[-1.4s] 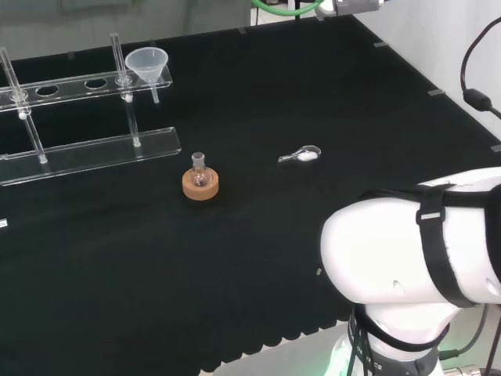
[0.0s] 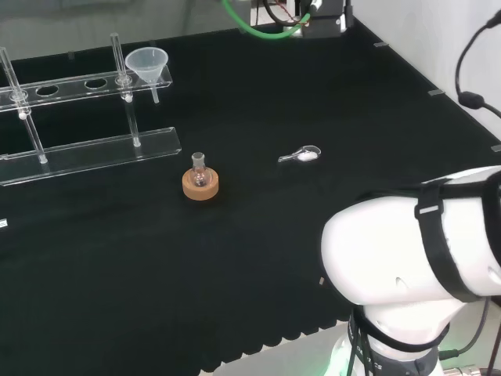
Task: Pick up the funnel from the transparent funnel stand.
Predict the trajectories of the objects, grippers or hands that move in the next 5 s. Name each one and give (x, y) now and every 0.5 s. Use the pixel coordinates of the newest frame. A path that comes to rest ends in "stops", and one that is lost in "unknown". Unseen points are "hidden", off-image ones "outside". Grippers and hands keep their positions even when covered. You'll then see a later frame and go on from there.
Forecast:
robot's hand: outside outside outside outside outside (111, 15) (103, 36) (113, 49) (113, 61) (115, 58) (118, 72)

